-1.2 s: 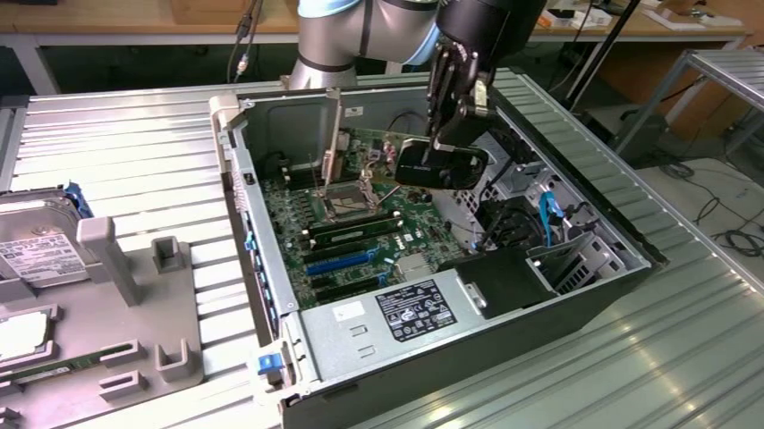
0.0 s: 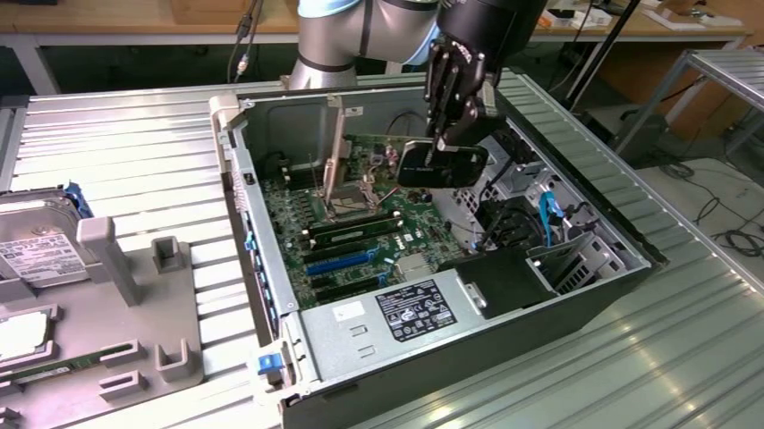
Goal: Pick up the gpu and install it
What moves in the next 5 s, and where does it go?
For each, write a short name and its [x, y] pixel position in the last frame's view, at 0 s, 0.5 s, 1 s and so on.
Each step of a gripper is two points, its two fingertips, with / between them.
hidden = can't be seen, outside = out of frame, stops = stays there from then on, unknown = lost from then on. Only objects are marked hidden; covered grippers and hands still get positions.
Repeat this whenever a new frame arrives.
graphics card: [405, 161] [405, 163] [405, 165] [405, 168] [404, 168] [403, 168] [403, 168] [401, 166] [396, 162] [392, 161] [388, 160]
gripper: [429, 151]/[434, 161] [429, 151]/[435, 161] [430, 151]/[436, 162] [430, 151]/[437, 162] [431, 151]/[438, 162] [430, 152]/[438, 162] [429, 153]/[436, 163] [425, 150]/[432, 160] [419, 145]/[426, 155] [414, 143]/[420, 152] [411, 144]/[417, 154]

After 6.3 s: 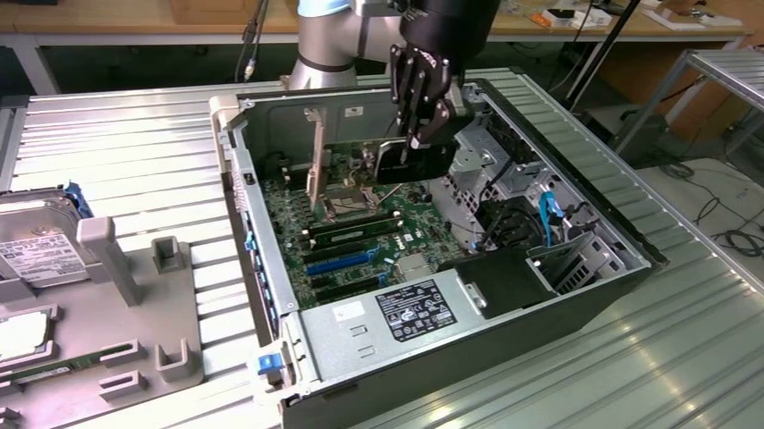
graphics card: [380, 164] [378, 167] [376, 169] [375, 171] [374, 174] [373, 178] [371, 182] [370, 186] [369, 191] [367, 194] [366, 197]
gripper: [402, 149]/[408, 158] [400, 150]/[406, 160] [399, 152]/[405, 162] [398, 155]/[404, 164] [397, 158]/[402, 167] [395, 161]/[401, 171] [394, 165]/[399, 175] [393, 169]/[398, 179] [392, 171]/[397, 181] stops

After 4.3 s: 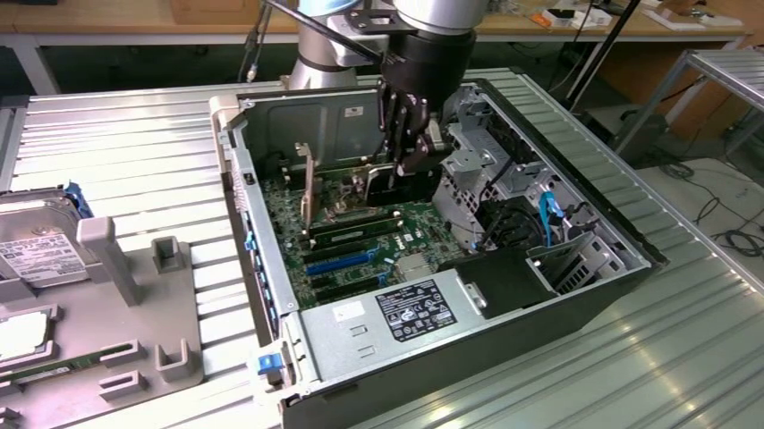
graphics card: [368, 193] [366, 196] [365, 198] [364, 201] [362, 205] [361, 210] [357, 211] [355, 213] [354, 216] stops
gripper: [391, 173]/[396, 183] [389, 175]/[395, 185] [389, 178]/[394, 188] [387, 182]/[392, 192] [384, 186]/[389, 195] [381, 189]/[386, 199] [378, 192]/[382, 202] [374, 196]/[378, 205] [372, 199]/[376, 208] stops

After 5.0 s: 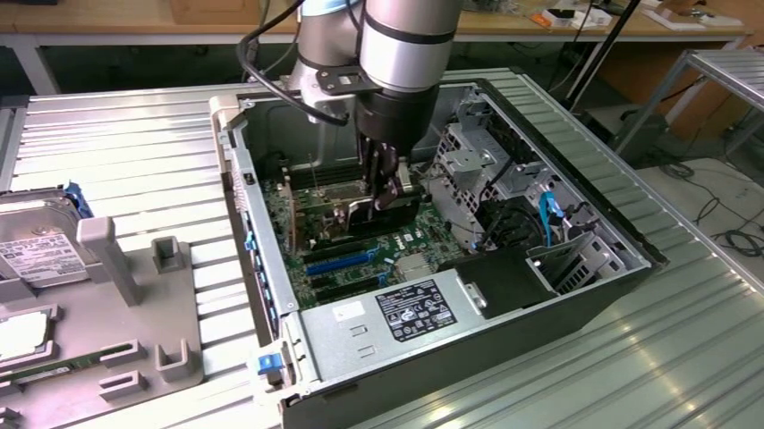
graphics card: [352, 220] [352, 223] [351, 225] [351, 227] [348, 232] [344, 237] [340, 243] [337, 246] stops
gripper: [371, 204]/[375, 214] [371, 206]/[375, 216] [371, 207]/[375, 217] [370, 211]/[374, 221] [370, 216]/[374, 226] [362, 223]/[366, 233] [357, 228]/[361, 238] [355, 232]/[359, 242] stops

